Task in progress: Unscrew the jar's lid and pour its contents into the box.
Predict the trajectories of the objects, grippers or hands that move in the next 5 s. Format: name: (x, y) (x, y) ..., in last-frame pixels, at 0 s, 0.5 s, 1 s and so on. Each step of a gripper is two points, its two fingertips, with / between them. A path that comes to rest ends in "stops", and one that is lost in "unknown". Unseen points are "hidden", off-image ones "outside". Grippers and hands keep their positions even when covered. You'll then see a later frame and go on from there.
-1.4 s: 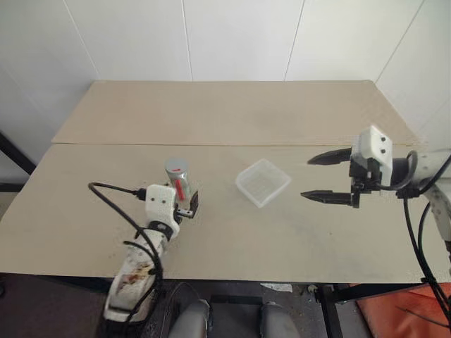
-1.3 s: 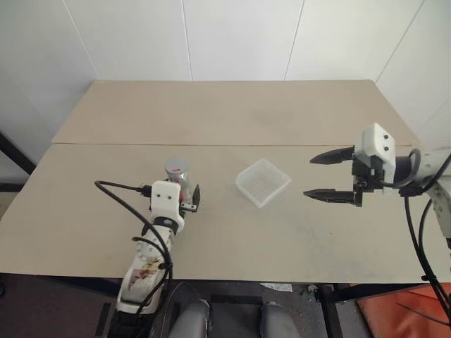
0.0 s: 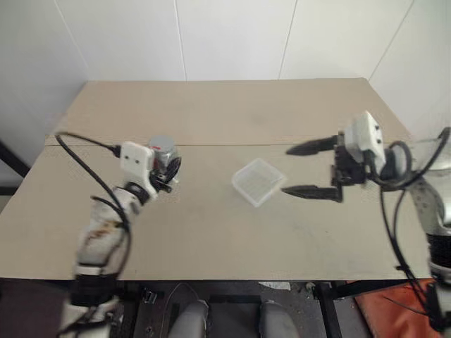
silver jar with red stripe: (166, 162) (177, 158) (193, 161) (203, 165) (203, 171) (198, 170) (192, 166) (194, 166) (187, 167) (194, 162) (202, 159)
gray lid with red mark: (161, 144) (171, 138) (189, 140) (200, 143) (200, 148) (193, 147) (188, 146) (191, 145) (183, 147) (189, 142) (198, 138)
left gripper: (155, 151)/(180, 157) (175, 148)/(194, 159) (197, 153)/(210, 167) (211, 158)/(220, 174) (212, 165)/(219, 183) (207, 162)/(214, 180) (202, 157)/(210, 173) (203, 157)/(211, 173) (197, 158)/(204, 174) (203, 153)/(211, 169) (210, 151)/(219, 165)
right gripper: (285, 153)/(280, 189) (245, 138)/(237, 169) (214, 132)/(203, 156) (193, 130)/(186, 152) (181, 138)/(191, 168) (186, 128)/(189, 162) (200, 113)/(186, 145) (190, 123)/(174, 152) (226, 120)/(208, 143) (224, 109)/(207, 134) (202, 110)/(185, 138)

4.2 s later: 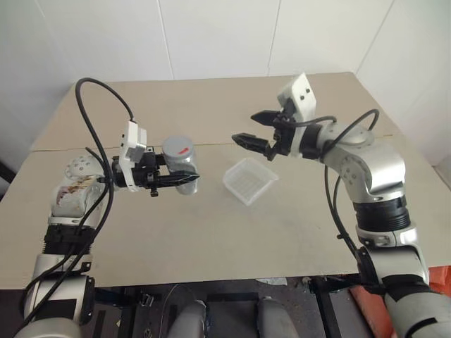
silver jar with red stripe: (183, 168) (201, 158) (202, 159) (198, 157) (190, 165) (196, 161) (195, 161) stops
gray lid with red mark: (178, 148) (197, 137) (199, 138) (195, 136) (186, 144) (192, 139) (191, 138) (190, 139) stops
left gripper: (193, 158)/(200, 175) (209, 150)/(218, 165) (211, 151)/(219, 166) (206, 149)/(215, 165) (199, 156)/(207, 173) (206, 154)/(214, 169) (205, 154)/(213, 169) (203, 154)/(211, 170) stops
right gripper: (250, 117)/(231, 137) (207, 104)/(190, 133) (198, 115)/(182, 141) (198, 122)/(183, 146) (238, 118)/(226, 142) (180, 119)/(171, 149) (178, 123)/(169, 152) (180, 126)/(171, 154) (199, 130)/(191, 157) (218, 134)/(211, 161) (201, 126)/(191, 156)

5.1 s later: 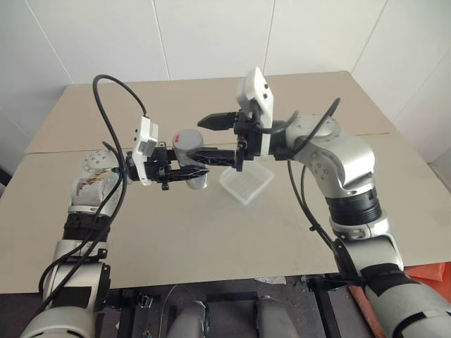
silver jar with red stripe: (192, 162) (194, 163) (193, 163) (192, 163) (192, 163) (192, 167) (193, 155) (204, 144) (237, 113) (266, 144) (245, 129)
gray lid with red mark: (188, 142) (190, 142) (188, 142) (188, 142) (187, 142) (245, 124) (300, 171) (310, 186) (317, 189) stops
left gripper: (202, 155)/(210, 170) (204, 156)/(211, 171) (202, 156)/(210, 171) (202, 156)/(210, 171) (202, 156)/(209, 171) (202, 161)/(209, 177) (202, 149)/(210, 163) (209, 140)/(219, 152) (238, 115)/(244, 100) (275, 150)/(282, 141) (253, 132)/(261, 123)
right gripper: (197, 124)/(186, 154) (184, 126)/(172, 156) (183, 125)/(171, 155) (182, 127)/(172, 153) (181, 129)/(173, 150) (241, 113)/(230, 128) (299, 163)/(287, 172) (312, 169)/(298, 185) (301, 163)/(289, 181) (304, 159)/(292, 176) (304, 156)/(291, 172)

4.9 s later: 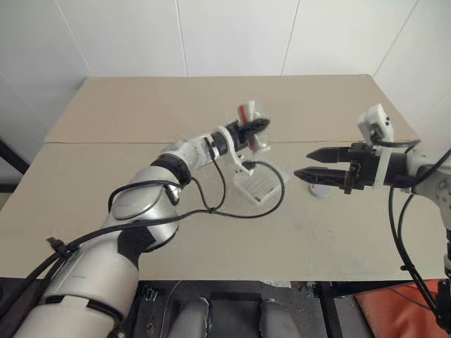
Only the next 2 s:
silver jar with red stripe: (254, 127) (211, 138) (186, 153) (187, 159) (188, 165)
left gripper: (264, 132)/(270, 121) (209, 135)/(225, 133) (170, 147)/(192, 152) (144, 156)/(166, 172) (118, 165)/(140, 193)
right gripper: (306, 156)/(293, 173) (295, 152)/(283, 169) (288, 151)/(276, 169) (286, 155)/(275, 176) (285, 160)/(273, 183)

